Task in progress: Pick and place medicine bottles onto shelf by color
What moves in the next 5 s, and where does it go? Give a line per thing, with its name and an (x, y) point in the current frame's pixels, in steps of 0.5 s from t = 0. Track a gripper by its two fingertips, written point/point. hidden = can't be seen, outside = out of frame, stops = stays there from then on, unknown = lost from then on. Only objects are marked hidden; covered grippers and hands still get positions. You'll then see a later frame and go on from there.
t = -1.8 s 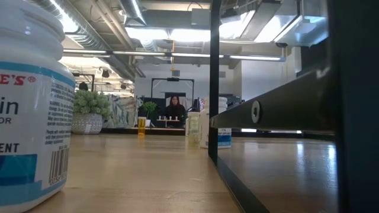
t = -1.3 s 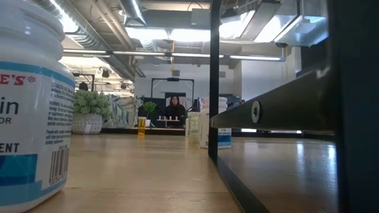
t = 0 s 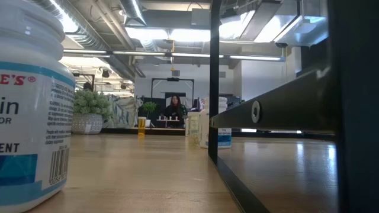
robot's left gripper: outside outside outside outside outside outside outside (169, 6)/(168, 4) (174, 44)/(174, 42) (176, 56)/(176, 55) (156, 67)/(156, 66)
robot's right gripper: outside outside outside outside outside outside outside outside/(254, 5) (256, 11)/(248, 23) (251, 42)/(246, 49) (223, 49)/(221, 55)

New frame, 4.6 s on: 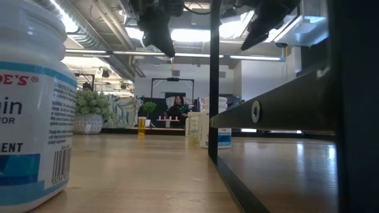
robot's left gripper: (175, 56)/(176, 55) (151, 68)/(150, 67) (137, 46)/(137, 44) (135, 38)/(135, 36) (133, 36)/(134, 34) (132, 34)/(132, 33) (128, 29)/(129, 27) (127, 26)/(127, 24) (125, 28)/(125, 26) stops
robot's right gripper: (246, 43)/(241, 50) (222, 52)/(219, 58) (227, 57)/(218, 62) (234, 58)/(222, 63) (234, 58)/(222, 63) (236, 54)/(222, 60) (235, 65)/(220, 71) (231, 95)/(216, 99) (227, 97)/(212, 101) (226, 99)/(210, 104) (225, 99)/(209, 104)

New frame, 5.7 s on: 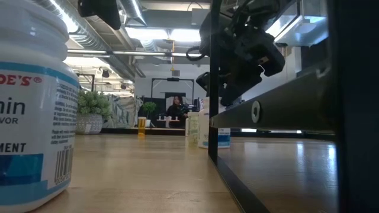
white bottle with blue label: (215, 123) (214, 123) (225, 103) (251, 67) (275, 35) hidden hidden hidden hidden hidden hidden
robot's left gripper: (122, 29)/(123, 28) (122, 30)/(123, 28) (122, 30)/(123, 28) (123, 29)/(123, 28) (134, 13)/(134, 11) (136, 11)/(135, 10) outside outside stops
robot's right gripper: (223, 106)/(207, 110) (221, 109)/(209, 113) (234, 104)/(222, 109) (250, 52)/(238, 60) outside/(297, 10) outside outside outside outside outside outside

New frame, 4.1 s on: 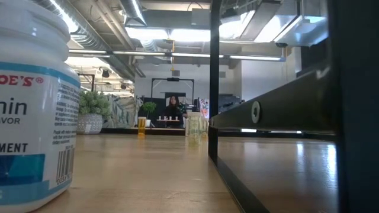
robot's left gripper: outside outside outside outside (125, 7)/(125, 4) (95, 32)/(95, 30) (141, 41)/(142, 39) (173, 57)/(173, 55) (182, 79)/(181, 78) (187, 77)/(186, 76) (190, 74)/(190, 72)
robot's right gripper: outside outside outside outside outside outside outside outside/(282, 3) outside/(280, 6) stops

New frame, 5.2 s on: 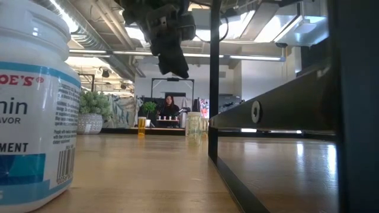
translucent pale yellow pill bottle: (194, 127) (194, 127) (194, 127) (194, 127) (194, 127) (193, 127) (191, 120) (189, 85) (189, 36) hidden hidden
robot's left gripper: (190, 77)/(190, 70) (193, 105)/(194, 92) (198, 114)/(198, 104) (200, 124)/(200, 116) (199, 126)/(199, 119) (198, 126)/(199, 122) (197, 123)/(197, 121) (190, 84)/(192, 81) (198, 25)/(201, 20) outside outside
robot's right gripper: outside/(280, 6) outside/(279, 5) outside/(278, 5) outside/(278, 5) outside/(278, 6) outside/(278, 6) outside/(278, 6) outside/(278, 5) outside/(278, 5) outside outside

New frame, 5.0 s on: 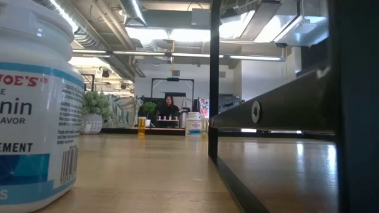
robot's right gripper: outside outside outside outside outside outside outside/(314, 3) outside/(299, 10) outside/(291, 13) outside/(298, 7) outside/(308, 17)

